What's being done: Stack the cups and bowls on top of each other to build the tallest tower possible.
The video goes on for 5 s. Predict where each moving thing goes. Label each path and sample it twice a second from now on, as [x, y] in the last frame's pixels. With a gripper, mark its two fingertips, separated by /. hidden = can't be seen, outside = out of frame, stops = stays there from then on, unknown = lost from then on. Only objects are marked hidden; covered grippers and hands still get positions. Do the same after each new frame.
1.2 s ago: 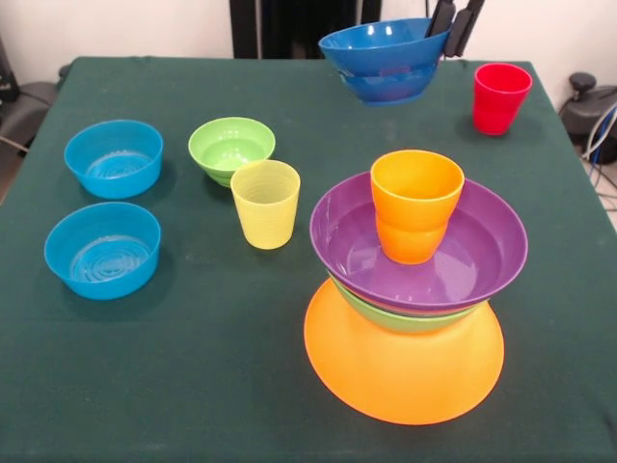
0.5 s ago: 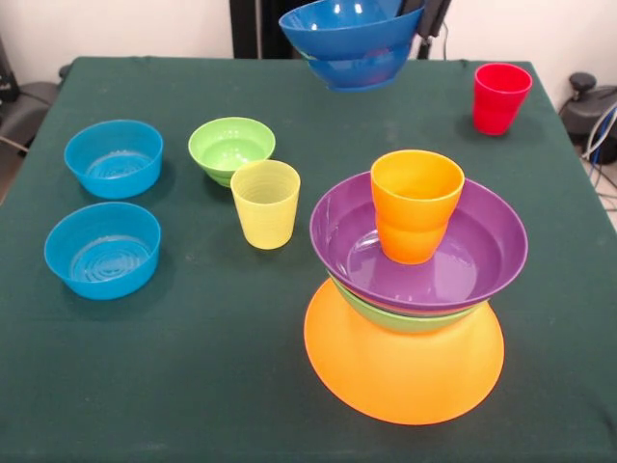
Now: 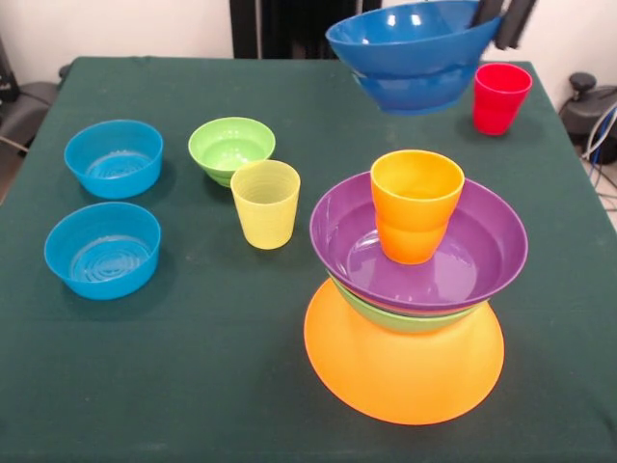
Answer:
dark blue bowl: [414, 56] [463, 98] [468, 114] [476, 107] [477, 90] [461, 85] [456, 102] [450, 124] [418, 130] [389, 141] [382, 153]
gripper: [505, 43]/[505, 43] [555, 83]/[555, 83] [542, 127]/[542, 127] [568, 105]/[568, 105] [559, 94]/[559, 94] [536, 85]/[536, 85] [534, 106]/[534, 106] [537, 125]/[537, 125] [491, 129]/[491, 129] [465, 143]/[465, 143] [458, 153]/[458, 153]

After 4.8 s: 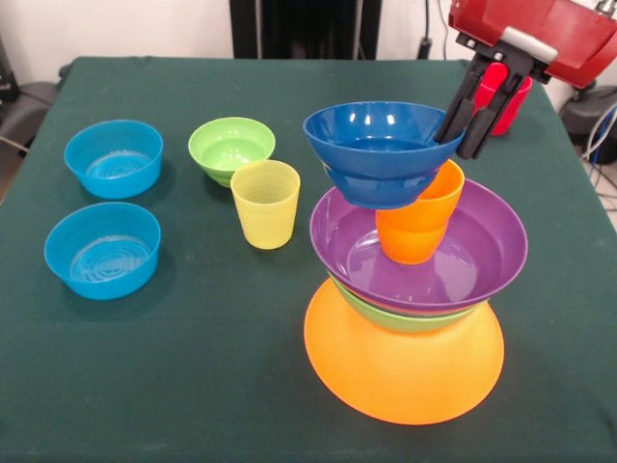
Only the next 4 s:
dark blue bowl: [383, 153] [381, 153] [382, 152] [387, 145] [401, 139] [404, 134] [409, 130] [414, 128] [418, 127]
orange cup: [416, 205] [416, 205] [416, 205] [416, 205] [416, 205] [415, 205] [407, 193] [409, 191] [412, 190]
gripper: [464, 152]/[464, 152] [456, 155]/[456, 155] [453, 152]/[453, 152] [458, 147]/[458, 147] [472, 143]/[472, 143] [473, 139]/[473, 139] [475, 138]/[475, 138] [480, 137]/[480, 137] [485, 137]/[485, 137]

